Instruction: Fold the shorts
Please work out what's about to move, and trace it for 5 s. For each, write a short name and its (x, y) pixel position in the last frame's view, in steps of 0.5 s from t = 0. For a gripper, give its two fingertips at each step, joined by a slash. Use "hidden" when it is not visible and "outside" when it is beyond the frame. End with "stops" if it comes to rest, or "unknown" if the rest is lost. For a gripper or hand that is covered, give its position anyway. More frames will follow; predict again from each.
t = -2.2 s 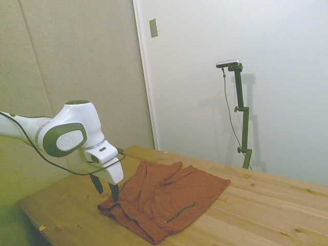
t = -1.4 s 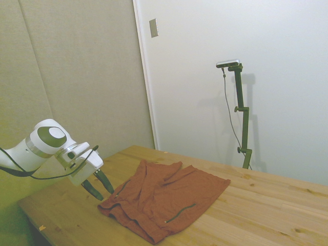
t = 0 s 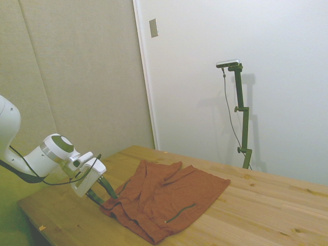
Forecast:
gripper: (115, 197)/(106, 206) (113, 201)/(108, 206) (111, 202)/(109, 204) (107, 191)/(107, 191) (109, 180)/(109, 180) (134, 192)/(134, 192) (154, 216)/(154, 216) (158, 221)/(151, 215) (145, 202)/(131, 195) (123, 179)/(107, 179) (129, 175)/(115, 182)

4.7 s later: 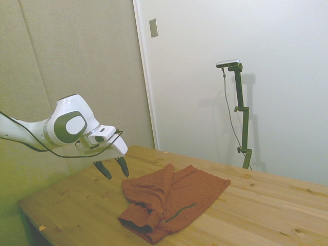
rust orange shorts: (170, 199) (170, 199) (170, 199) (170, 199) (171, 199) (171, 199) (171, 199) (171, 199) (172, 198) (174, 202) (178, 205)
gripper: (128, 174)/(112, 177) (127, 178)/(115, 186) (134, 179)/(121, 187) (140, 178)/(128, 186) (144, 177)/(134, 184) (143, 180)/(136, 184) (141, 183)/(139, 185) (141, 182)/(141, 182) (162, 168)/(162, 168) (193, 179)/(193, 179) (215, 185)/(215, 185)

